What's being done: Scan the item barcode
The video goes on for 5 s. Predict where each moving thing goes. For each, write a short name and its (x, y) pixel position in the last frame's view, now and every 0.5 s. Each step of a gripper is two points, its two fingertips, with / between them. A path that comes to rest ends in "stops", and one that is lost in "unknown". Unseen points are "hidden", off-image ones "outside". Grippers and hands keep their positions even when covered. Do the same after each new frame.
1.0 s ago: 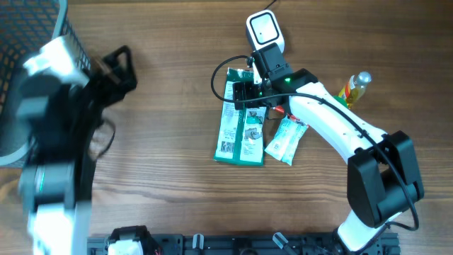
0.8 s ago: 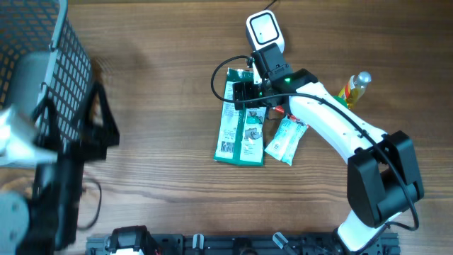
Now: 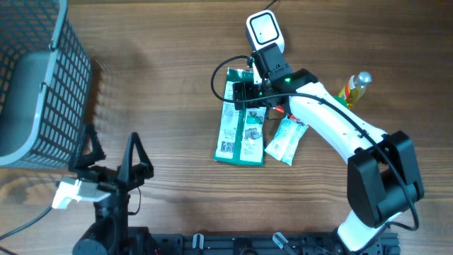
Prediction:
robot's left gripper: (91, 124)/(131, 132) (119, 127)/(151, 127) (127, 137)/(156, 132) stops
robot's right gripper: (235, 98)/(265, 94) (235, 98)/(265, 94) (235, 98)/(265, 94) (235, 98)/(265, 94) (235, 98)/(265, 94) (235, 97)/(266, 94) (235, 97)/(266, 94) (267, 71)/(306, 60) (357, 91)/(407, 82) (336, 125)/(383, 112) (308, 135)/(346, 123)

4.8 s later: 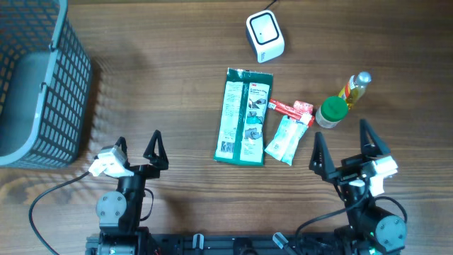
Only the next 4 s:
robot's right gripper: (318, 132)/(359, 120) (306, 138)/(342, 128) stops

